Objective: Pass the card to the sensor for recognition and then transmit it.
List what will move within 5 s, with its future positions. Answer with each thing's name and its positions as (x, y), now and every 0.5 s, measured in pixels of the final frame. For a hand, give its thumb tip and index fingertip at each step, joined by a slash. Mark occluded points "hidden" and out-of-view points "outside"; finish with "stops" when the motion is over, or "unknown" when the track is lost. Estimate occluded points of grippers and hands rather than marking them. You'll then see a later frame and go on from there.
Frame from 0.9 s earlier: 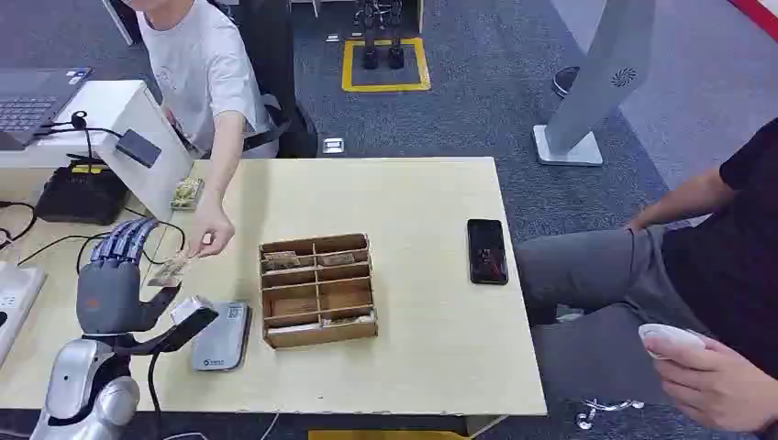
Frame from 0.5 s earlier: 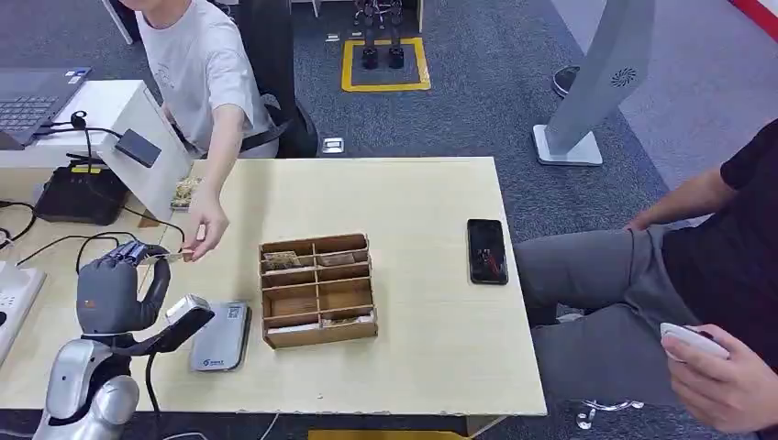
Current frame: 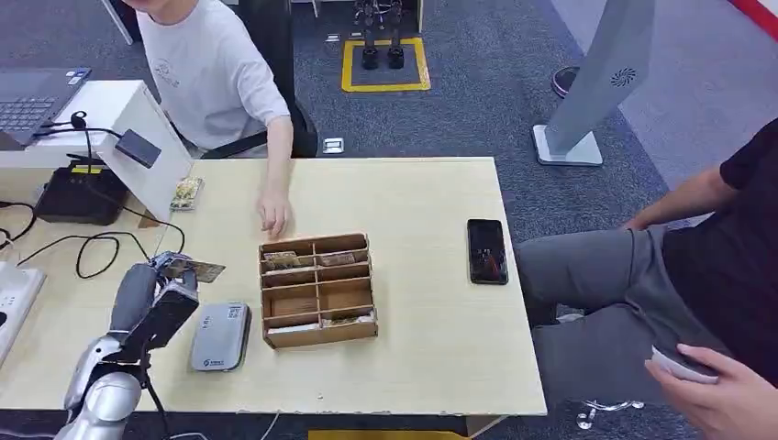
gold patterned card: (197, 270) (204, 290) (202, 300) (199, 310) (196, 314) (191, 291) (186, 268) (163, 240) (150, 224) (150, 221) (177, 203)
white round device: (684, 367) (704, 389) (679, 394) (654, 399) (637, 398) (650, 378) (662, 357) (648, 334) (637, 321) (642, 323) (670, 320)
robot hand: (187, 272)/(182, 259) (192, 292)/(190, 280) (193, 302)/(191, 290) (195, 313)/(192, 300) (194, 316)/(191, 303) (188, 294)/(179, 283) (181, 272)/(167, 263) (158, 244)/(139, 235) (144, 229)/(123, 220) (143, 227)/(123, 219) (170, 235)/(108, 182)
left hand of person in white: (264, 227)/(272, 238) (185, 180)/(184, 191) (224, 228)/(227, 244) (263, 276)/(271, 297) (292, 307)/(304, 331) (280, 269)/(293, 289) (268, 231)/(282, 248) (235, 196)/(247, 219) (185, 191)/(197, 220) (176, 215)/(170, 226) (198, 199)/(192, 205)
right hand of person in white: outside outside outside outside outside outside (145, 81)/(147, 90) outside outside (142, 83)/(145, 90) (119, 75)/(128, 81)
hand of person in black: (678, 346)/(646, 363) (698, 370)/(664, 387) (673, 376)/(643, 394) (647, 382)/(622, 401) (630, 382)/(607, 403) (646, 360)/(617, 379) (661, 338)/(627, 356) (651, 317)/(616, 332) (642, 307)/(607, 318) (643, 308)/(610, 321) (684, 311)/(637, 316)

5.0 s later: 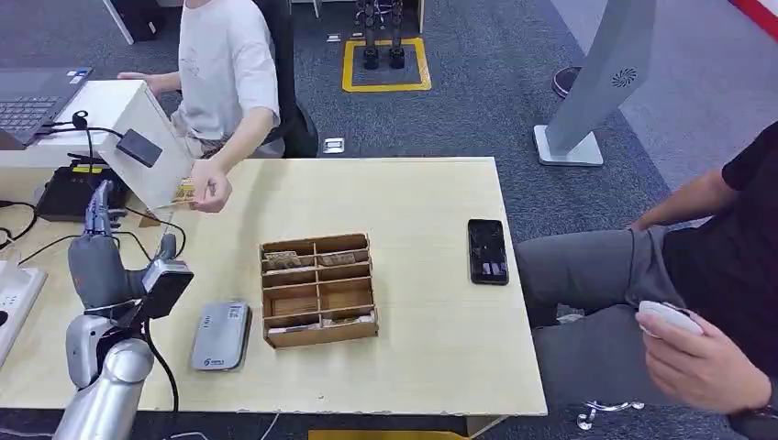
gold patterned card: (177, 203) (194, 191) (190, 187) (186, 193) (185, 194) (185, 194) (186, 193) stops
gold patterned card: (293, 327) (293, 327) (293, 327) (293, 327) (293, 327) (293, 327) (293, 327) (293, 327) (296, 325) (241, 274) (168, 194)
white round device: (670, 320) (770, 267) (710, 290) (701, 289) (701, 280) (688, 277) (675, 283) (672, 290) (720, 268) (766, 243) (663, 256)
dark smartphone: hidden (108, 63) (117, 72) (133, 65) (153, 54) (162, 53) (164, 56) (168, 59) (170, 64) (167, 65) (160, 78)
robot hand: (170, 235)/(108, 182) (230, 299)/(196, 224) (257, 334)/(261, 264) (269, 346)/(280, 279) (280, 358)/(292, 287) (291, 361)/(301, 288) (300, 357)/(307, 284) (298, 345)/(303, 302) (294, 332)/(295, 317) (236, 272)/(239, 261) (158, 192)/(164, 181)
left hand of person in white: (198, 199)/(192, 205) (216, 181)/(218, 188) (203, 175)/(202, 184) (196, 177)/(197, 186) (195, 180)/(192, 191) (194, 181)/(190, 193) (193, 177)/(192, 195) (192, 167)/(194, 195) (194, 164)/(192, 192) (194, 167)/(188, 190) (188, 163)/(190, 191)
right hand of person in white: (119, 75)/(128, 81) (109, 46)/(102, 63) (111, 53)/(109, 71) (131, 48)/(126, 66) (149, 36)/(138, 55) (158, 36)/(145, 55) (160, 37)/(149, 57) (161, 39)/(154, 60) (166, 44)/(156, 65) (169, 47)/(155, 66) (156, 60)/(150, 75)
hand of person in black: (684, 311)/(637, 316) (773, 254)/(740, 259) (718, 283)/(679, 287) (710, 282)/(670, 286) (712, 274)/(671, 277) (699, 271)/(659, 273) (687, 277)/(649, 280) (686, 283)/(647, 288) (731, 262)/(690, 269) outside (678, 249)/(637, 261)

